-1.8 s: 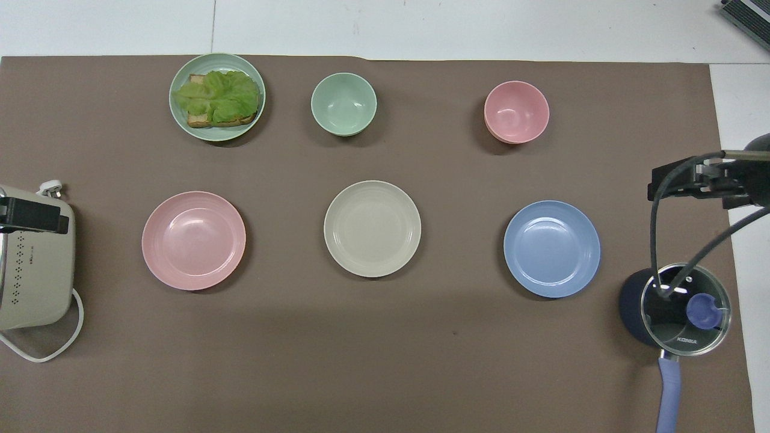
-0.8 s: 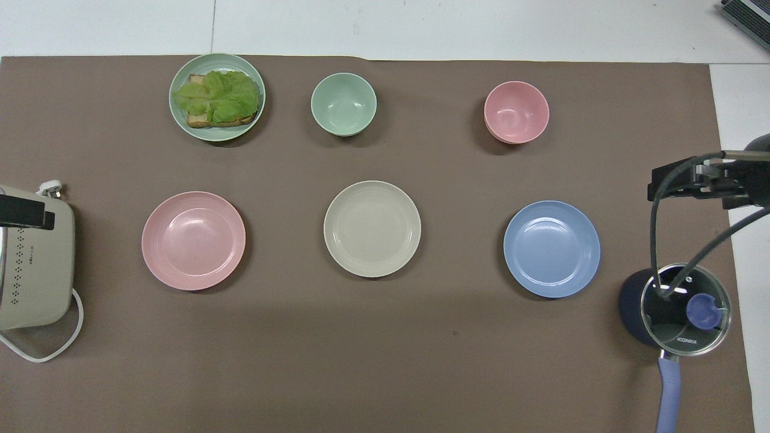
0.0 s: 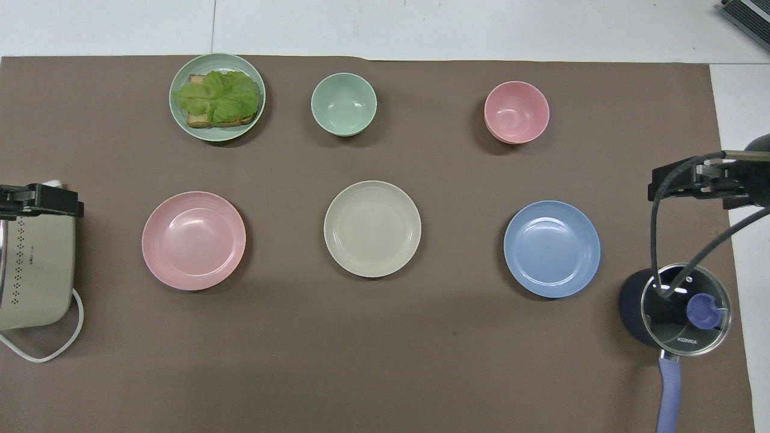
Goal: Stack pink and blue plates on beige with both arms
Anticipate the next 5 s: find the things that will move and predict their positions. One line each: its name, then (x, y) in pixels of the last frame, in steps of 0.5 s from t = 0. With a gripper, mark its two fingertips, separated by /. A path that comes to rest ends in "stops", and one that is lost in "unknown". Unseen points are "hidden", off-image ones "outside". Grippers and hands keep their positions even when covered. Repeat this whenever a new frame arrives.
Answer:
pink plate: (194, 241) (194, 241) (194, 241) (194, 241) (194, 241) (193, 238) (189, 225) (205, 207) (277, 197) (352, 203) (373, 221)
robot's left gripper: (75, 209)/(10, 212) (93, 213)/(35, 216) (126, 222)/(76, 226) (152, 232)/(106, 235) (160, 239)/(121, 242) (150, 242)/(139, 242) (139, 229)/(138, 229) (131, 209)/(129, 209) (223, 209)/(221, 210) (315, 217)/(313, 218) (323, 235)/(322, 235)

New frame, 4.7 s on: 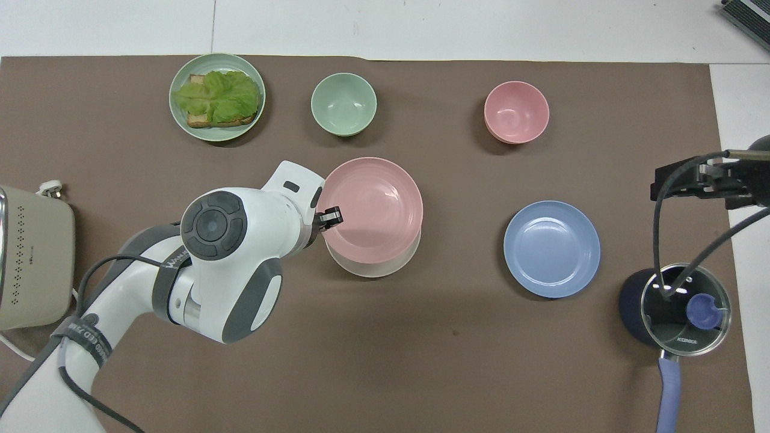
pink plate: (369, 209) (374, 227) stops
robot's left gripper: (322, 223)/(320, 224) (326, 238)/(325, 239) (332, 242)/(330, 242) (330, 234)/(324, 236) (331, 215)/(296, 226) (249, 199)/(201, 210) (157, 213)/(99, 217) (109, 216)/(43, 219) (86, 217)/(16, 222) (74, 228)/(1, 233) (73, 228)/outside
robot's right gripper: (728, 201)/(658, 193) (732, 200)/(662, 192) (732, 202)/(663, 193) (732, 200)/(663, 190) (732, 199)/(663, 190) (709, 191)/(649, 184) (648, 201)/(600, 197) (627, 219)/(584, 219) (613, 231)/(576, 231) (604, 234)/(572, 235) (591, 234)/(585, 234)

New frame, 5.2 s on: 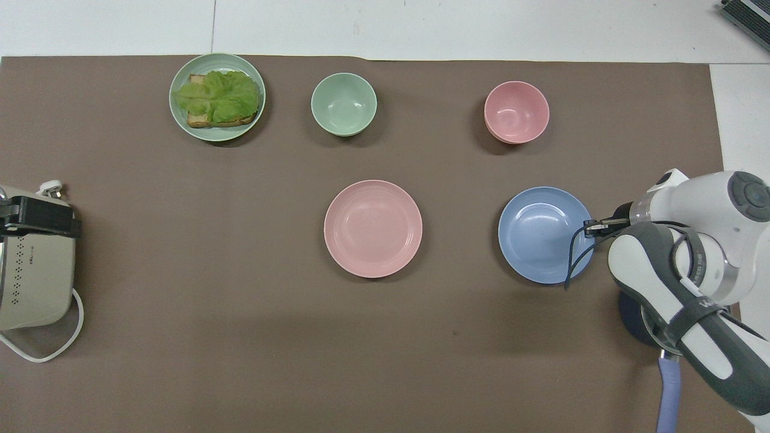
blue plate: (546, 235) (534, 227) (482, 217) (411, 216) (377, 219) (372, 224) stops
robot's right gripper: (590, 232)/(587, 233) (588, 222)/(586, 222) (544, 209)/(542, 209) (453, 218)/(451, 218) (419, 218)/(417, 218) (422, 220)/(420, 220) (424, 225)/(421, 225) (447, 213)/(413, 214) (581, 199)/(533, 192) (675, 210)/(612, 201) (708, 200)/(638, 192)

